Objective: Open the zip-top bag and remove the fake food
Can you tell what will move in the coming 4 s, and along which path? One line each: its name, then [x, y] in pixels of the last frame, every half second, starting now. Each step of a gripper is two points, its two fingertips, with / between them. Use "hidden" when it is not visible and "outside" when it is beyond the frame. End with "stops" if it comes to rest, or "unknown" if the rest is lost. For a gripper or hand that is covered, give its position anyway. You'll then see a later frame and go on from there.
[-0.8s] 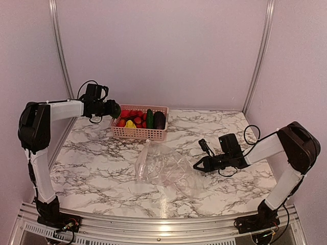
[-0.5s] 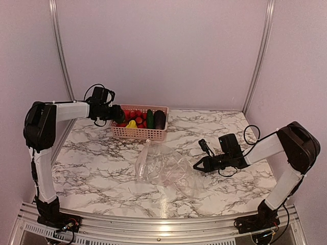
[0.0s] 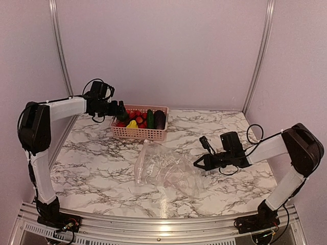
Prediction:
clear zip-top bag: [167, 168] [168, 166] [169, 166] [175, 162] [190, 151] [210, 137] [218, 133] stops
robot's left gripper: [108, 112]/[124, 110] [114, 119]/[129, 119] [133, 143]/[142, 143] [141, 146]/[141, 146] [138, 139]/[148, 137] [119, 133]/[132, 129] [99, 127]/[113, 120] [82, 116]/[98, 109] [83, 148]/[99, 142]
robot's right gripper: [195, 164]/[195, 164] [195, 153]/[195, 153] [194, 153]/[195, 153] [207, 147]/[207, 147] [219, 141]/[219, 141] [248, 141]/[248, 141] [241, 125]/[252, 129] [226, 106]/[239, 108] [218, 132]/[230, 131]

